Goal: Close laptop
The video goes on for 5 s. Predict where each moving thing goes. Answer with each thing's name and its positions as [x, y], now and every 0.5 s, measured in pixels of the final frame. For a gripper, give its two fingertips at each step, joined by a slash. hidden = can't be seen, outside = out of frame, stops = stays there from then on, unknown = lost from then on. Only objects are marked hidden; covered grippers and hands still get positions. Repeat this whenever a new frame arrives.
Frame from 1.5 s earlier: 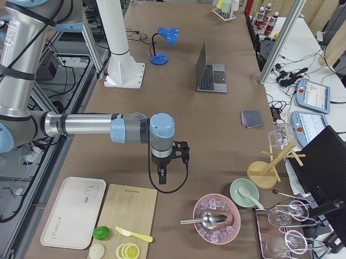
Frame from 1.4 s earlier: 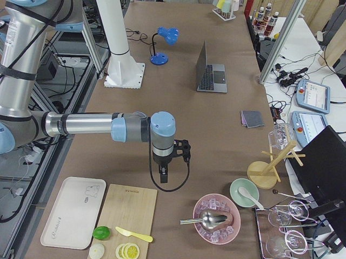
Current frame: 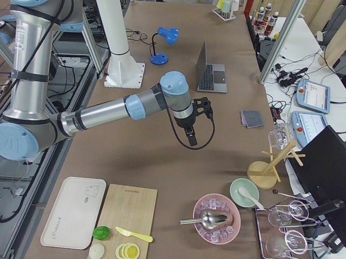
robot's left gripper: outside [209, 6]/[206, 9] [205, 18]/[204, 19] [203, 25]/[202, 27] [200, 31]/[200, 35] [196, 38]/[195, 42] [194, 43]/[194, 43] [197, 45]/[197, 45] [200, 47]/[200, 47] [204, 49]/[204, 49] [208, 49]/[208, 49]
robot's right gripper: [189, 129]/[194, 145] [193, 110]/[195, 126] [197, 87]/[196, 101] [195, 71]/[193, 82] [191, 68]/[188, 78] [188, 65]/[186, 73] [189, 68]/[189, 69] [193, 69]/[193, 69] [200, 67]/[200, 67] [204, 68]/[204, 68] [211, 71]/[211, 71]

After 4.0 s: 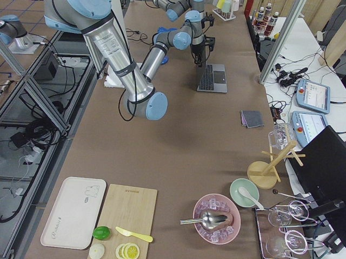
robot's left gripper: [200, 47]/[200, 47] [204, 49]/[204, 49] [208, 49]/[208, 49] [215, 51]/[215, 51] [222, 55]/[222, 55] [224, 58]/[224, 58] [224, 60]/[224, 60] [222, 62]/[222, 62] [221, 64]/[221, 64] [221, 63]/[221, 63] [220, 53]/[220, 54]
robot's right gripper: [200, 67]/[200, 67] [204, 68]/[204, 68] [211, 71]/[211, 71] [218, 73]/[218, 73] [221, 77]/[221, 77] [224, 80]/[224, 80] [225, 83]/[225, 83] [223, 84]/[223, 84] [222, 85]/[222, 85] [223, 83]/[223, 83] [223, 80]/[222, 81]

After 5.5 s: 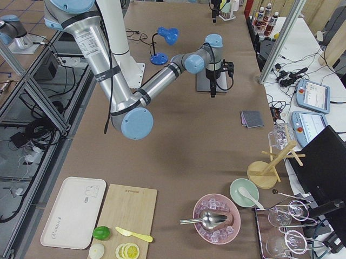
robot's left gripper: [216, 20]/[214, 26] outside/[207, 0] outside outside stops
robot's right gripper: [213, 86]/[213, 95] [203, 120]/[207, 135] [178, 167]/[182, 186] [169, 177]/[172, 197] [168, 179]/[170, 199] [167, 179]/[170, 200] stops

